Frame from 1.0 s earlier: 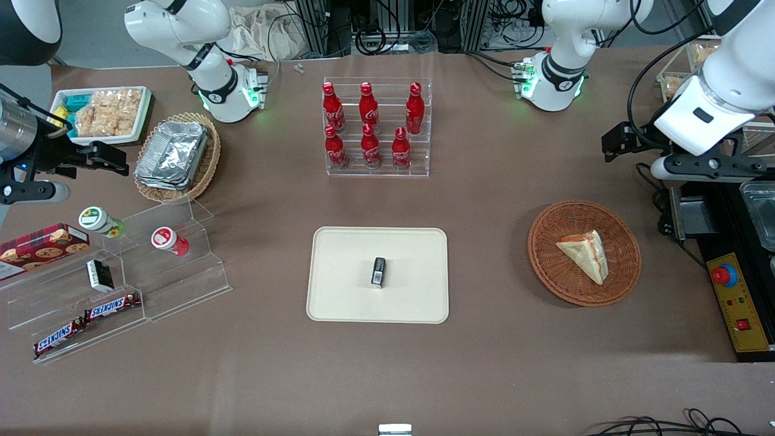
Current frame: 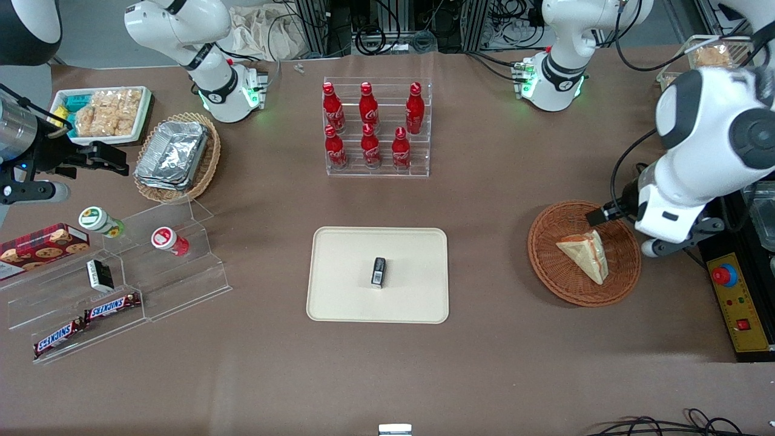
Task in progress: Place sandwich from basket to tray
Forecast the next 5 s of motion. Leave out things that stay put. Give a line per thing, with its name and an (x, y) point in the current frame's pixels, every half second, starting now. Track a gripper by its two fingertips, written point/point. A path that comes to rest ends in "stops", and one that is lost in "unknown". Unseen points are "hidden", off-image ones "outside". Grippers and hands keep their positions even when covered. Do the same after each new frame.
triangular wrapped sandwich: (586, 254) (586, 254) (586, 254) (588, 258) (574, 236) (499, 231) (437, 252) (426, 266) stops
right gripper: (632, 235)/(642, 224) (614, 245)/(625, 232) (596, 254)/(609, 241) (587, 261)/(597, 251) (572, 239)/(583, 231) (494, 232)/(508, 229) (430, 253)/(444, 253) (419, 269)/(434, 269) (419, 269)/(437, 269) (420, 256)/(439, 256) (420, 242)/(442, 243)

